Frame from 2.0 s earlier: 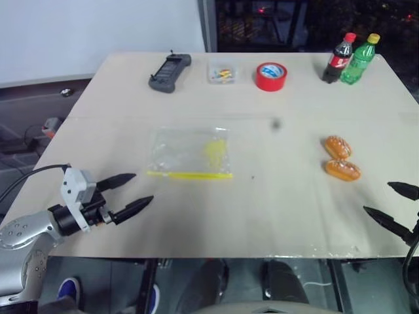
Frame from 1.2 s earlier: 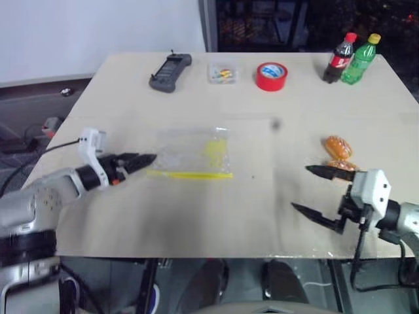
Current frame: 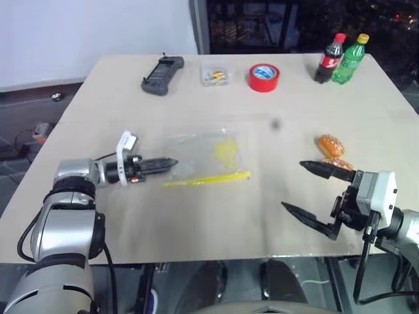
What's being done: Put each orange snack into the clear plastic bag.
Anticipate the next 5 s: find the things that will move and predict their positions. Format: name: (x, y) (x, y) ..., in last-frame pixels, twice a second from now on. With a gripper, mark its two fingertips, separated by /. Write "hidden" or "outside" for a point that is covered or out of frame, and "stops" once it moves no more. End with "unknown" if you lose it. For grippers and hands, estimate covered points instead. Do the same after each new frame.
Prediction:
clear plastic bag with yellow zipper: (206, 158) (223, 156) (227, 156) (229, 156) (229, 155) (230, 148) (236, 137) (236, 130) (231, 124) (232, 121) (246, 127)
left gripper: (176, 163)/(179, 162) (194, 165)/(197, 164) (201, 162)/(203, 161) (207, 159)/(209, 158) (211, 156)/(213, 156) (207, 155)/(210, 155) (206, 143)/(214, 156) (218, 126)/(228, 151) (223, 130)/(228, 142) (226, 132)/(228, 136) (226, 135)/(228, 138)
right gripper: (299, 163)/(281, 201) (295, 161)/(278, 201) (285, 159)/(269, 195) (274, 156)/(259, 189) (256, 155)/(248, 180) (253, 149)/(253, 161) (266, 128)/(267, 132) (261, 125)/(260, 128) (257, 124)/(256, 128) (258, 125)/(257, 128) (268, 133)/(266, 136)

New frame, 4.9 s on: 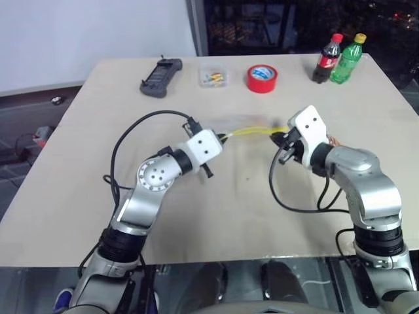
clear plastic bag with yellow zipper: (247, 127) (240, 130) (245, 132) (242, 137) (237, 142) (236, 136) (234, 131) (232, 129) (231, 128) (230, 128) (236, 137)
orange bread roll: (330, 146) (330, 146) (330, 146) (330, 146) (332, 146) (333, 146) (334, 146) (327, 146) (291, 149) (255, 151) (263, 156)
left gripper: (226, 134)/(228, 137) (227, 139)/(228, 143) (224, 145)/(226, 148) (227, 151)/(229, 154) (225, 160)/(226, 163) (222, 154)/(224, 157) (220, 148)/(222, 151) (219, 147)/(220, 149) (219, 153)/(221, 156) (220, 160)/(221, 162) (219, 155)/(220, 158)
right gripper: (272, 133)/(269, 136) (254, 133)/(251, 135) (256, 137)/(253, 139) (250, 135)/(250, 139) (258, 137)/(253, 154) (285, 136)/(280, 151) (313, 135)/(306, 148) (321, 135)/(316, 144) (285, 138)/(279, 147) (249, 141)/(243, 150) (259, 144)/(251, 153)

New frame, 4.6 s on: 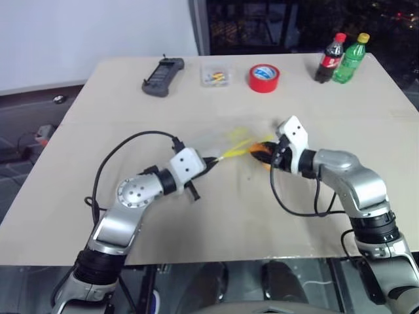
clear plastic bag with yellow zipper: (234, 137) (236, 137) (239, 136) (242, 139) (241, 141) (234, 145) (231, 144) (235, 137) stops
orange bread roll: (263, 156) (263, 156) (263, 157) (268, 155) (261, 152) (251, 149) (246, 147) stops
left gripper: (217, 157)/(219, 160) (219, 155)/(221, 158) (221, 152)/(223, 156) (225, 160)/(227, 163) (228, 166)/(230, 169) (228, 167)/(229, 170) (223, 158)/(225, 161) (222, 148)/(223, 152) (224, 152)/(225, 155) stops
right gripper: (258, 143)/(250, 153) (260, 144)/(251, 153) (261, 145)/(252, 153) (266, 142)/(256, 150) (261, 139)/(248, 147) (252, 138)/(237, 144) (253, 133)/(231, 143) (325, 135)/(300, 155) (352, 156)/(331, 172) (357, 159)/(336, 178) (341, 160)/(329, 169)

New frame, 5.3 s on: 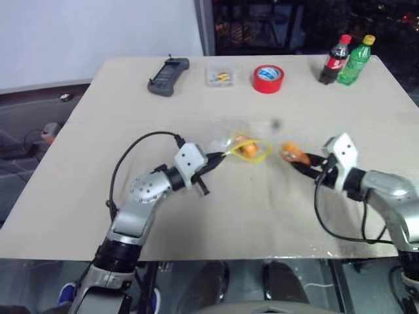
clear plastic bag with yellow zipper: (235, 139) (225, 148) (218, 151) (224, 146) (232, 143) (236, 144) (241, 145) (240, 148) stops
orange bread roll: (246, 147) (239, 149) (233, 151) (235, 148) (241, 146) (250, 146) (259, 146) (259, 148) (255, 149) stops
orange bread roll: (295, 154) (256, 154) (229, 155) (222, 147) (225, 142) (235, 143) (244, 144) (245, 147) (242, 148) stops
left gripper: (225, 152)/(226, 156) (224, 164)/(225, 167) (218, 167)/(219, 170) (209, 151)/(211, 154) (207, 143)/(209, 146) (212, 145)/(214, 148) (217, 147)/(219, 151) (227, 144)/(228, 148) stops
right gripper: (302, 153)/(290, 163) (260, 152)/(250, 162) (239, 150)/(227, 164) (250, 142)/(240, 161) (265, 142)/(258, 160) (283, 146)/(276, 162) (301, 149)/(295, 163) (241, 147)/(239, 163) (227, 146)/(227, 154) stops

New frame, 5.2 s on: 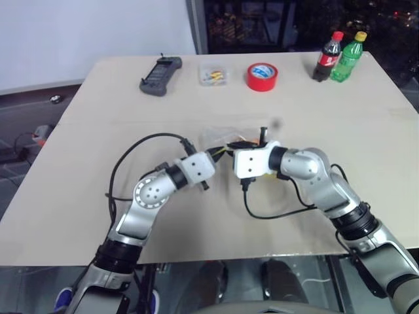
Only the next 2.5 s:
clear plastic bag with yellow zipper: (236, 149) (236, 148) (243, 142) (257, 116) (263, 128) (257, 153)
orange bread roll: (254, 149) (253, 148) (259, 145) (266, 125) (272, 126) (270, 150)
orange bread roll: (241, 148) (240, 148) (247, 143) (253, 126) (258, 126) (256, 151)
left gripper: (224, 146)/(226, 150) (223, 146)/(225, 150) (217, 132)/(219, 136) (226, 92)/(228, 96) (219, 130)/(225, 143) (198, 159)/(211, 187)
right gripper: (227, 145)/(227, 152) (225, 146)/(226, 150) (253, 138)/(253, 143) (302, 96)/(301, 99) (326, 131)/(318, 144) (342, 167)/(325, 194)

